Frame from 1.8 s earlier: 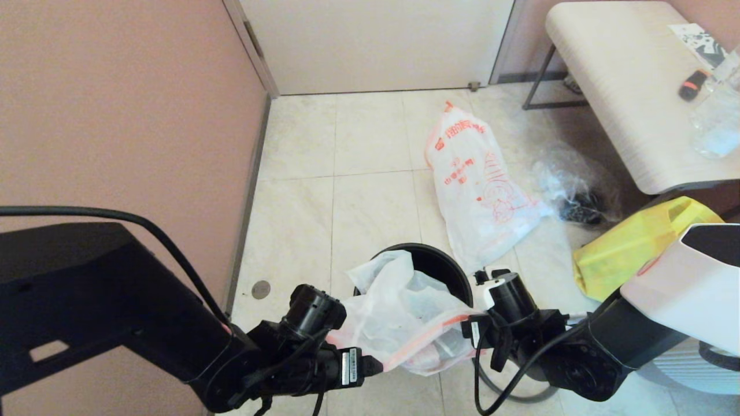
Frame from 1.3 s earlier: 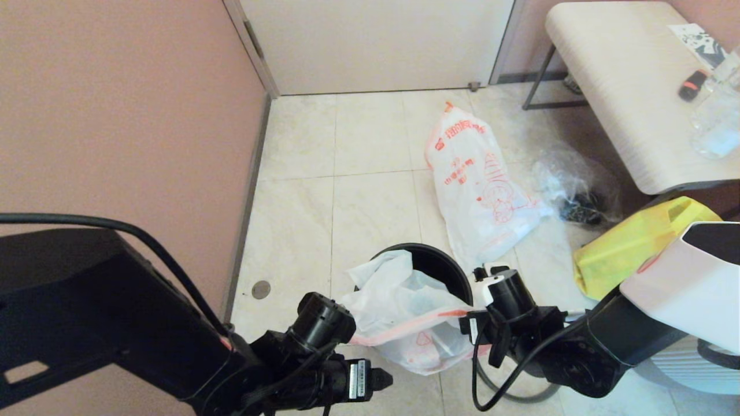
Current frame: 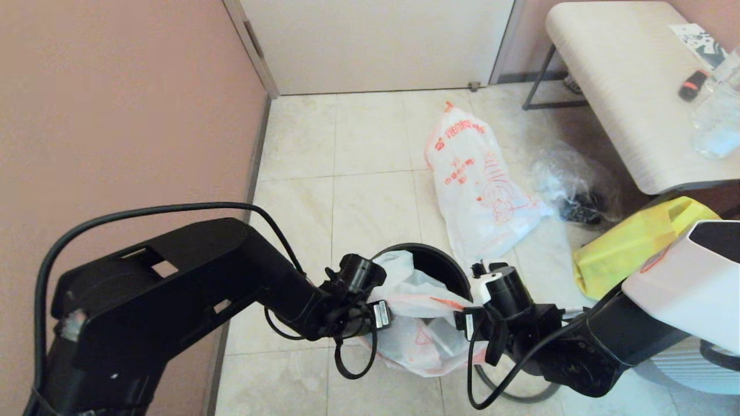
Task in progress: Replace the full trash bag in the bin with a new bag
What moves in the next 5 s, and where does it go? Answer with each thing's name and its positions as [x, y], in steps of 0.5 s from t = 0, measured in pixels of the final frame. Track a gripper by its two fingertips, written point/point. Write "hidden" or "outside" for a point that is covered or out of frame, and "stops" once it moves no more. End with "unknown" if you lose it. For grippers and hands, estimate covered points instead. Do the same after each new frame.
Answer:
white plastic bag with red print: [416, 318] [425, 334] [410, 317] [392, 294] [385, 294] [386, 294] [385, 291] [387, 290] [390, 294] [392, 298] [394, 303]
black trash bin: [416, 307] [424, 321] [409, 305] [387, 287] [385, 287] [387, 287] [387, 287] [390, 288] [393, 292] [397, 296] [400, 300]
robot's left gripper: [358, 324]/[391, 317] [371, 323]/[376, 322] [356, 309]/[360, 307] [337, 293]/[342, 291] [337, 294]/[342, 293] [337, 295]/[342, 293] [338, 296]/[342, 294] [341, 299]/[346, 297] [348, 307]/[353, 305] stops
robot's right gripper: [457, 310]/[509, 307] [455, 310]/[507, 307] [445, 316]/[500, 309] [445, 313]/[476, 304] [443, 305]/[444, 305] [449, 317]/[450, 316] [453, 309]/[454, 309] [460, 285]/[460, 285] [457, 276]/[458, 276] [459, 270]/[460, 270] [466, 290]/[467, 290]

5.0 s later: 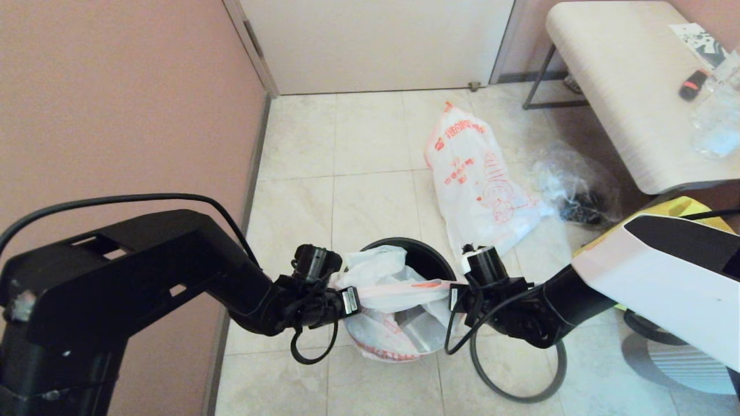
white plastic bag with red print: [394, 303] [396, 304] [398, 304] [398, 305] [396, 304] [398, 306] [404, 312] [410, 314] [412, 315] [413, 319] [414, 322]
black trash bin: [400, 300] [402, 302] [404, 304] [405, 305] [404, 304] [405, 305] [409, 309] [413, 315] [413, 316] stops
robot's left gripper: [351, 308]/[355, 307] [353, 310]/[357, 309] [356, 313]/[360, 312] [357, 311]/[362, 310] [357, 311]/[362, 310] [358, 312]/[362, 311] [359, 319]/[364, 318] stops
robot's right gripper: [466, 290]/[467, 290] [459, 274]/[460, 274] [458, 264]/[459, 264] [460, 285]/[460, 285] [437, 287]/[438, 287] [433, 288]/[433, 288] [434, 267]/[434, 267] [443, 248]/[444, 248] [450, 237]/[451, 237] [468, 232]/[469, 232] [465, 256]/[465, 256]

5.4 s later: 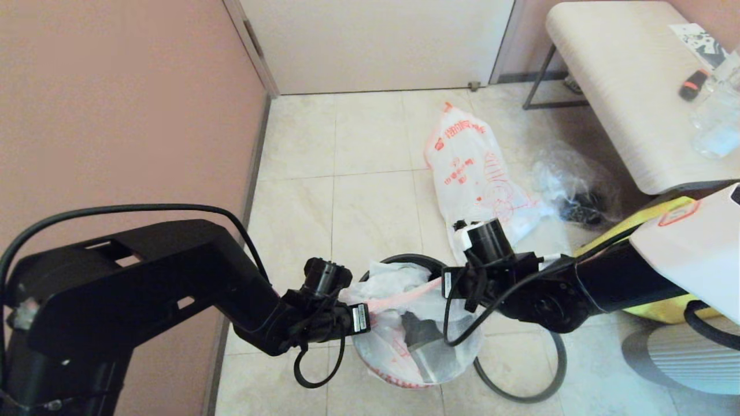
white plastic bag with red print: [412, 322] [412, 320] [410, 322] [410, 318] [409, 320] [412, 319] [417, 316] [422, 313] [418, 311] [411, 305] [409, 301]
black trash bin: [414, 320] [412, 317] [410, 321] [410, 316] [412, 317] [413, 318] [417, 317] [421, 315] [417, 312] [410, 306] [408, 302]
robot's left gripper: [361, 322]/[365, 321] [360, 319]/[365, 318] [359, 321]/[364, 320] [360, 318]/[364, 317] [361, 318]/[366, 317] [362, 319]/[366, 318] [364, 324]/[369, 323] [366, 311]/[371, 311] [361, 305]/[365, 305] [356, 304]/[360, 303] [352, 297]/[356, 296]
robot's right gripper: [458, 274]/[459, 274] [458, 296]/[459, 296] [472, 295]/[473, 295] [470, 301]/[471, 301] [425, 307]/[426, 306] [404, 273]/[404, 273] [410, 237]/[411, 237] [438, 239]/[438, 239] [462, 244]/[463, 244] [479, 245]/[480, 245] [483, 261]/[483, 261]

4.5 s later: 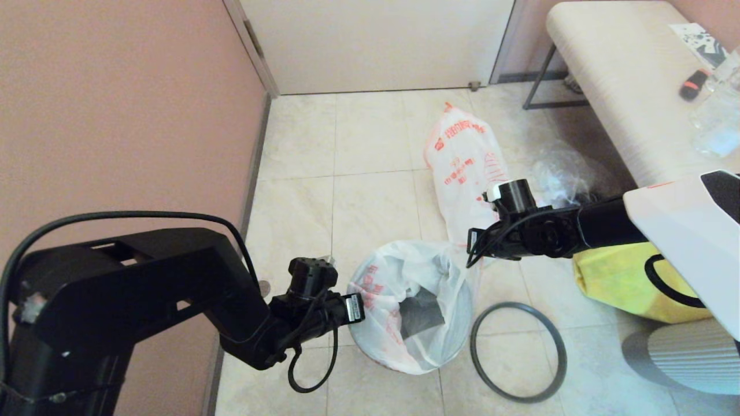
robot's left gripper: [356, 304]/[361, 303] [352, 297]/[356, 296] [345, 300]/[362, 297] [337, 284]/[366, 277] [331, 224]/[332, 224] [306, 212]/[307, 211] [305, 193]/[306, 193] [305, 193]/[306, 192] [325, 203]/[325, 202] [335, 215]/[336, 215] [342, 228]/[343, 228]
robot's right gripper: [478, 244]/[479, 244] [482, 261]/[483, 261] [484, 262]/[485, 262] [459, 254]/[460, 254] [421, 256]/[422, 256] [401, 284]/[402, 284] [409, 306]/[409, 306] [402, 302]/[403, 301] [456, 336]/[457, 335] [568, 328]/[569, 327] [555, 314]/[555, 314]

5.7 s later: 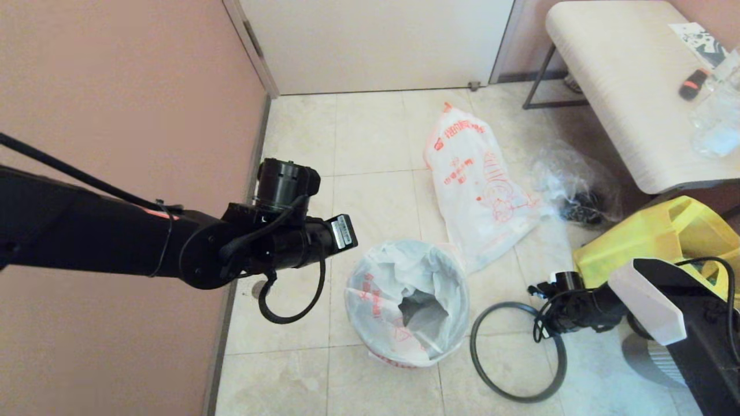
gray bin retaining ring: [518, 351] [517, 352] [513, 355] [529, 336] [550, 305] [560, 271] [461, 260] [410, 293] [405, 307] stops
robot's left gripper: [347, 239]/[347, 238] [347, 240]/[348, 240] [348, 238]/[349, 238] [349, 219]/[350, 219] [341, 202]/[342, 201] [329, 186]/[330, 185] [317, 190]/[318, 190] [312, 194]/[313, 194] [303, 190]/[304, 189] stops
robot's right gripper: [544, 326]/[557, 322] [546, 332]/[564, 326] [558, 340]/[559, 339] [582, 324]/[583, 323] [615, 289]/[617, 289] [659, 248]/[661, 247] [532, 245]/[534, 245] [467, 284]/[468, 284] stops

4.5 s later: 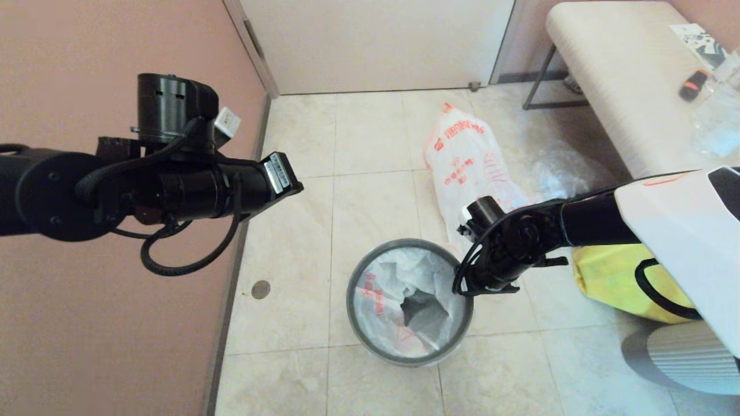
robot's left gripper: [300, 188]/[301, 188] [300, 188]/[301, 188] [299, 187]/[300, 187] [299, 188]/[300, 187] [312, 206]/[313, 206] [332, 258]/[332, 258] [348, 301]/[349, 301] [362, 306]/[362, 306] [363, 312]/[364, 312] [363, 313]/[363, 313] [365, 267]/[366, 267]
robot's right gripper: [470, 290]/[471, 290] [468, 288]/[469, 288] [465, 285]/[467, 285] [459, 283]/[474, 281] [459, 286]/[486, 284] [457, 279]/[458, 279] [455, 280]/[456, 280] [460, 284]/[461, 284] [458, 290]/[458, 290] [456, 291]/[457, 291] [472, 259]/[473, 259]

